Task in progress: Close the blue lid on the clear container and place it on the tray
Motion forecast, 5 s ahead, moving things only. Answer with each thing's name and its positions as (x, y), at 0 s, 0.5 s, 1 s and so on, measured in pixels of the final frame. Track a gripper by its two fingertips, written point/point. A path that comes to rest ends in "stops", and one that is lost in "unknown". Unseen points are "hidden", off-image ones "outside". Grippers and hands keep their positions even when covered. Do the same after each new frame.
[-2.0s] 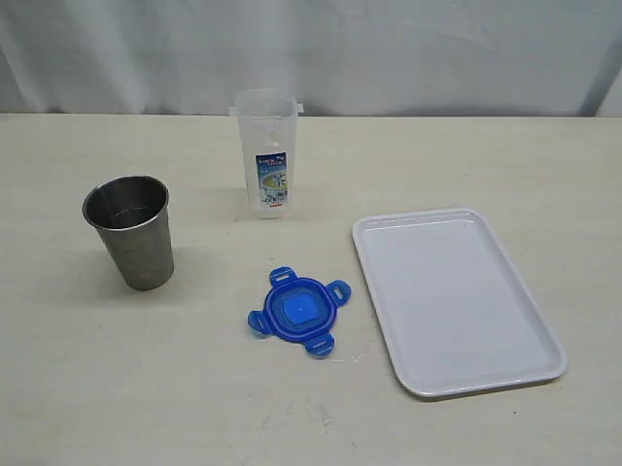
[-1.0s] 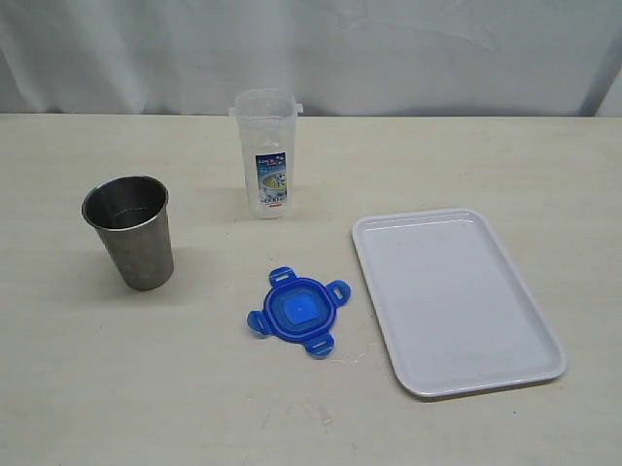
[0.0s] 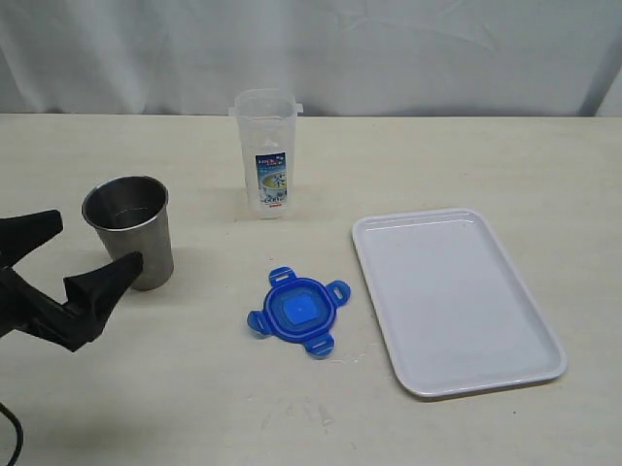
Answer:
steel cup: (130, 232) (131, 230) (131, 228) (131, 228) (131, 228) (131, 228) (131, 228) (131, 228) (129, 226) (125, 224) (132, 214)
robot's left gripper: (64, 220)/(138, 259) (97, 234)/(162, 271) (104, 231)/(167, 263) (117, 228)/(176, 257) (120, 210)/(179, 238) (122, 204)/(180, 233) (121, 206)/(179, 236) (120, 205)/(179, 234) (115, 204)/(176, 229) (123, 208)/(168, 224) (133, 204)/(176, 225)

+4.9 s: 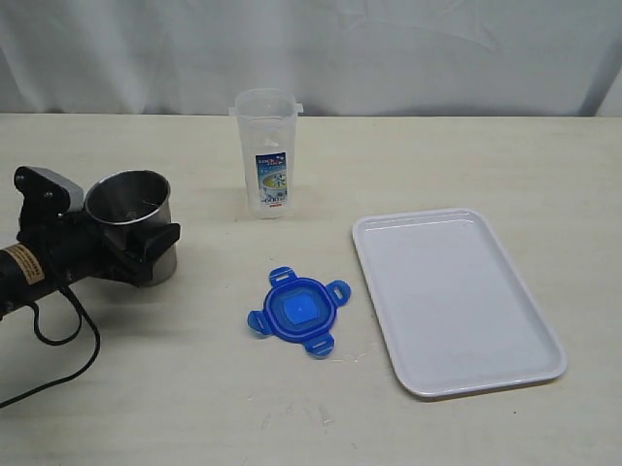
steel cup: (133, 227) (129, 161) (135, 116) (146, 85) (158, 53) (167, 53) (171, 56) (190, 55) (201, 64) (201, 71) (198, 74)
robot's left gripper: (136, 208)/(178, 230) (129, 155)/(174, 171) (131, 75)/(179, 94) (162, 59)/(209, 90) (147, 30)/(195, 68) (163, 26)/(208, 70) (160, 29)/(203, 77) (175, 28)/(221, 71) (188, 32)/(233, 76) (195, 48)/(235, 94) (192, 51)/(228, 101)

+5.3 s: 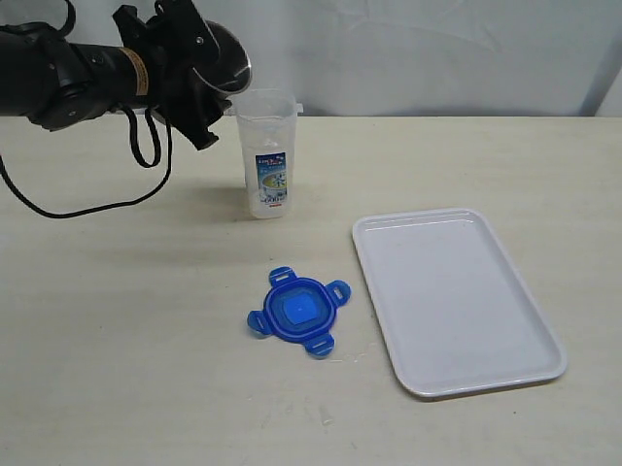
robot's left gripper: (193, 49)/(226, 102) (192, 44)/(223, 98) stops

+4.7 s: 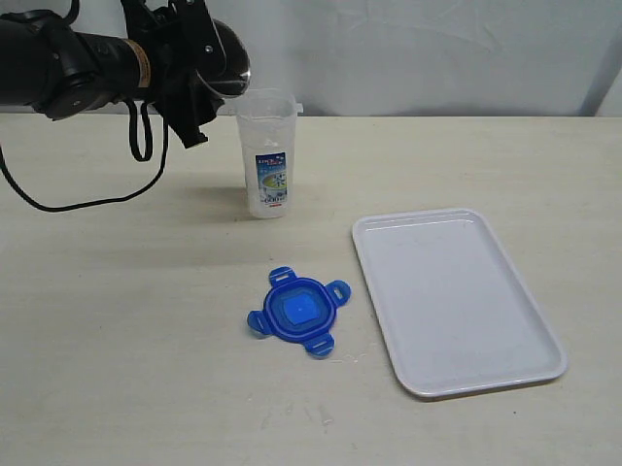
steel cup: (192, 71) (192, 71) (192, 71) (190, 71) (192, 69) (197, 64) (201, 54) (171, 75) (112, 99) (103, 115) (99, 121)
robot's left gripper: (193, 40)/(218, 99) (193, 40)/(218, 99) (193, 40)/(218, 99) (190, 43)/(214, 102) (187, 43)/(218, 98) (184, 47)/(229, 89) (192, 32)/(247, 51) (163, 73)/(211, 83) (98, 98)/(144, 101) (92, 111)/(137, 113) (93, 111)/(137, 113)

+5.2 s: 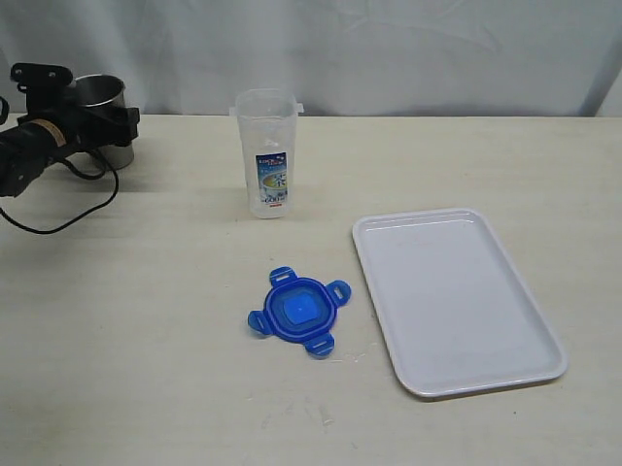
robot's left gripper: (91, 109)/(140, 112) (90, 112)/(141, 116) (85, 106)/(145, 112) (77, 115)/(139, 122) (86, 116)/(146, 122) (77, 107)/(139, 114) (82, 128)/(143, 133) (75, 134)/(139, 140) (122, 147)/(175, 166) (179, 136)/(230, 178) (213, 152)/(254, 191)

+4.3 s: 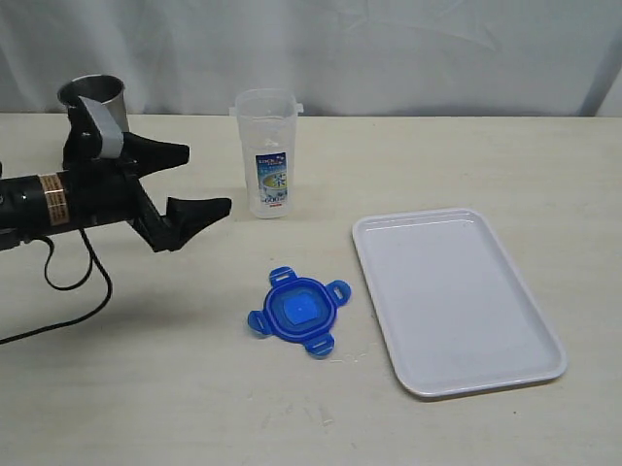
clear plastic container: (267, 153) (267, 153) (267, 153) (267, 153) (267, 153) (267, 153) (267, 153) (268, 154) (272, 159) (273, 164) (264, 169)
robot's left gripper: (185, 154)/(222, 201) (196, 156)/(242, 195) (228, 151)/(263, 190) (255, 149)/(289, 191) (257, 148)/(292, 190) (263, 143)/(296, 186) (263, 143)/(296, 185) (263, 144)/(297, 185) (267, 149)/(292, 178) (273, 155)/(295, 187) (260, 161)/(277, 191)

